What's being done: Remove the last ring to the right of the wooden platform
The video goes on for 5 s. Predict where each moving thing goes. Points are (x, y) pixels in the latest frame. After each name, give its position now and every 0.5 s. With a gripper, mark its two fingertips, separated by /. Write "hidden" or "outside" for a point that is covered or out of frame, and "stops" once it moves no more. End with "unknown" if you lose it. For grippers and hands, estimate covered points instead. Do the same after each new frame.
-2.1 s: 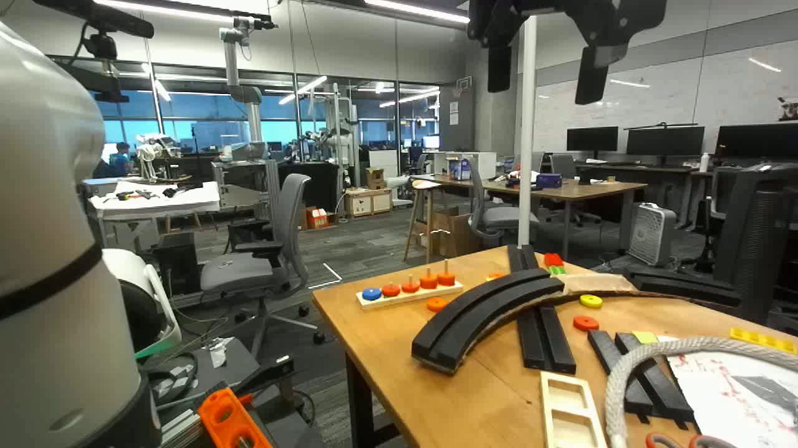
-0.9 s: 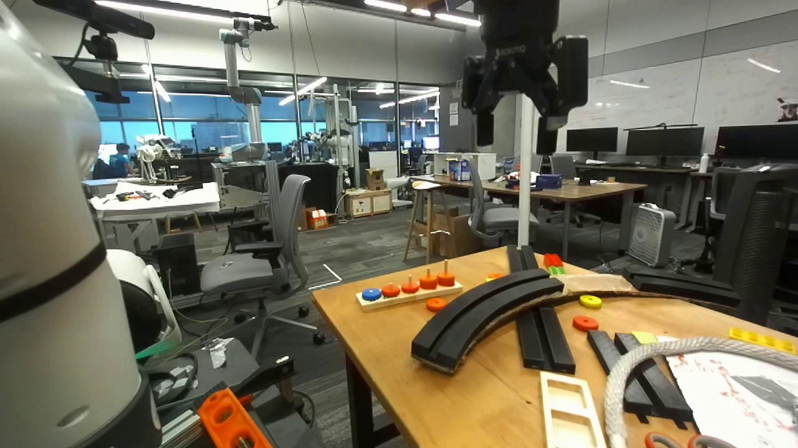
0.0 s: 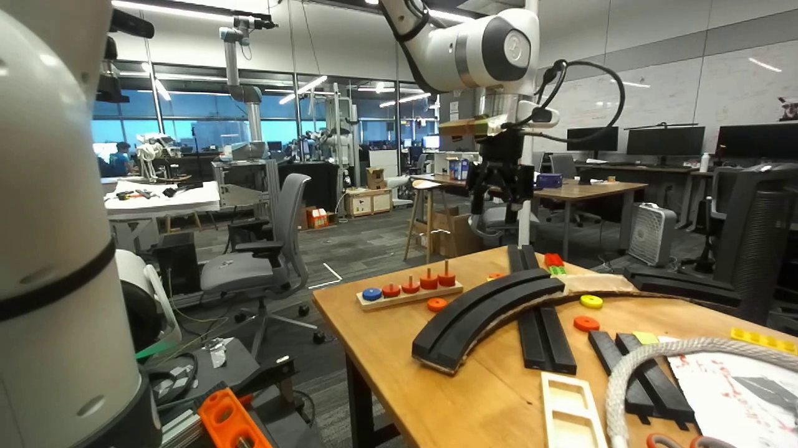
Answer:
gripper: (511, 224)/(479, 215) (479, 233)/(449, 225) (464, 247)/(435, 238) (457, 265)/(430, 254) (457, 271)/(431, 258) (460, 276)/(433, 262) (460, 280)/(434, 266) (464, 278)/(437, 264) (462, 279)/(439, 267) (457, 280)/(445, 273) (458, 279)/(447, 272)

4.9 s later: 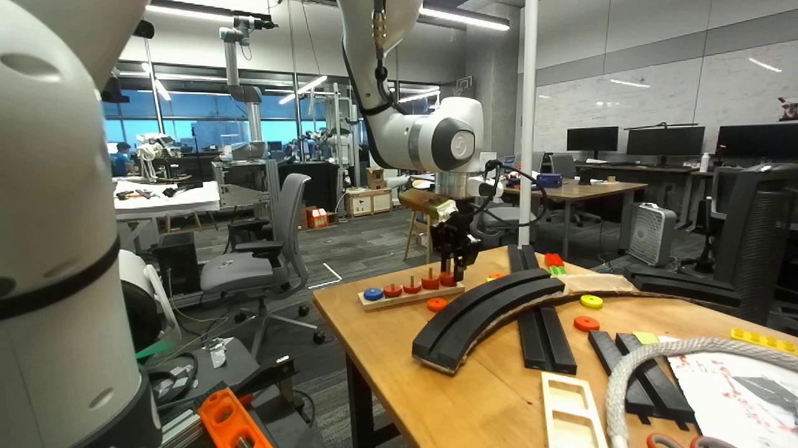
red-orange wooden ring: (448, 276) (446, 272) (449, 267) (452, 263) (450, 255) (450, 250) (454, 250) (464, 258) (469, 266) (470, 269) (470, 274)
gripper: (458, 280)/(446, 273) (457, 274)/(445, 269) (456, 271)/(444, 265) (463, 268)/(451, 261) (461, 259)/(449, 253) (460, 250)/(448, 245) (465, 253)/(451, 248) (475, 264)/(461, 259) (479, 270)/(465, 264) (481, 272)/(466, 267) (490, 273)/(460, 262)

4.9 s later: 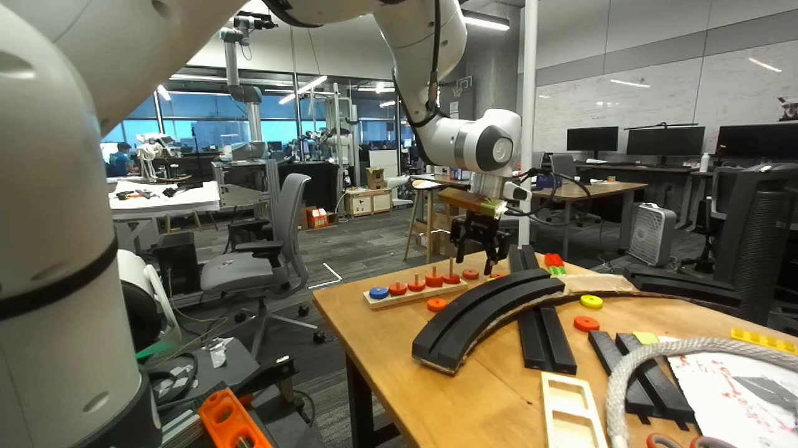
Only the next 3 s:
gripper: (487, 274)/(461, 264) (523, 247)/(490, 239) (615, 174)/(568, 175) (717, 119)/(648, 128) (703, 152)/(629, 151) (626, 113)/(564, 120) (601, 83)/(537, 95)

